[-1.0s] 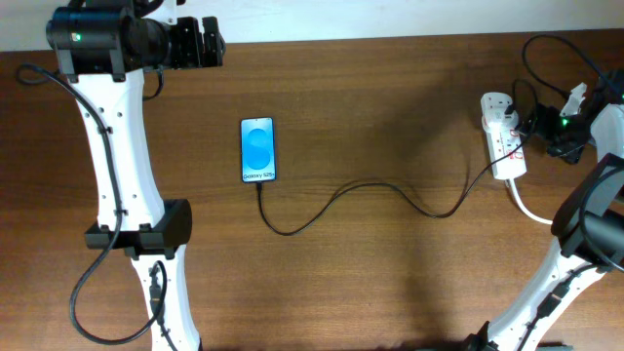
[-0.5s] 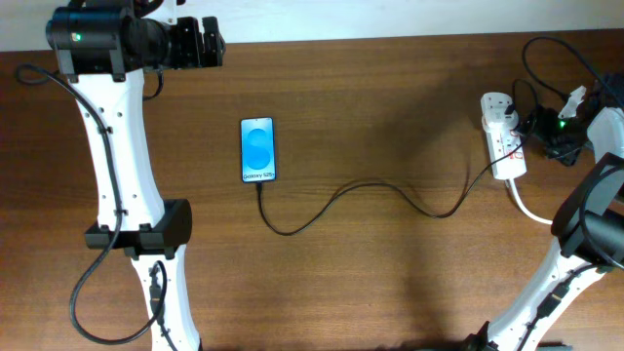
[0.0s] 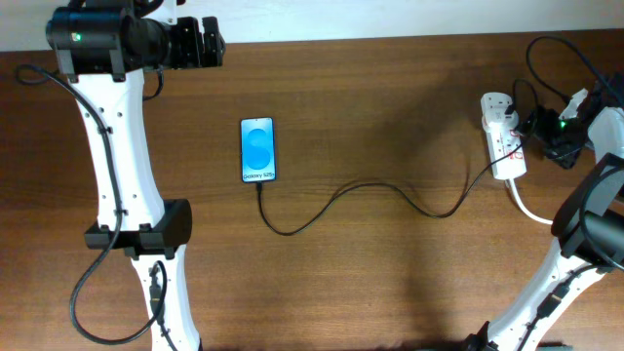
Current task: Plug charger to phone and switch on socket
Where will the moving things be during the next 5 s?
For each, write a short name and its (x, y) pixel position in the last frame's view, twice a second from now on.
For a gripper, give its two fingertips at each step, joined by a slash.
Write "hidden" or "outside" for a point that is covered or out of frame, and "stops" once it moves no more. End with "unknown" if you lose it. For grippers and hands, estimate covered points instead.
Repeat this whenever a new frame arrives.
robot's left gripper: (171, 53)/(223, 47) (171, 53)/(223, 47) (171, 53)/(223, 47) (171, 53)/(223, 47) (171, 53)/(223, 47) (171, 53)/(223, 47) (171, 53)/(223, 47) (171, 53)/(223, 47) (171, 53)/(223, 47) (171, 53)/(223, 47) (165, 58)/(219, 59)
robot's right gripper: (514, 131)/(544, 154) (514, 132)/(547, 153) (515, 133)/(550, 154) (575, 51)/outside (470, 64)/(535, 62) (449, 205)/(505, 206) (460, 163)/(518, 164) (449, 201)/(502, 200) (442, 210)/(492, 210) stops

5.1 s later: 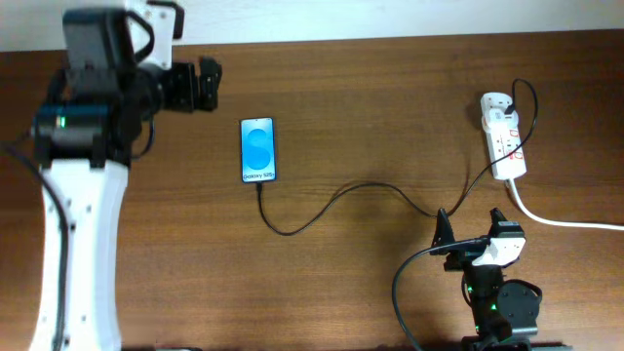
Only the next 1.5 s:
robot's left gripper: (160, 65)/(217, 71) (147, 157)/(208, 163) (153, 208)/(210, 211) (163, 220)/(216, 224)

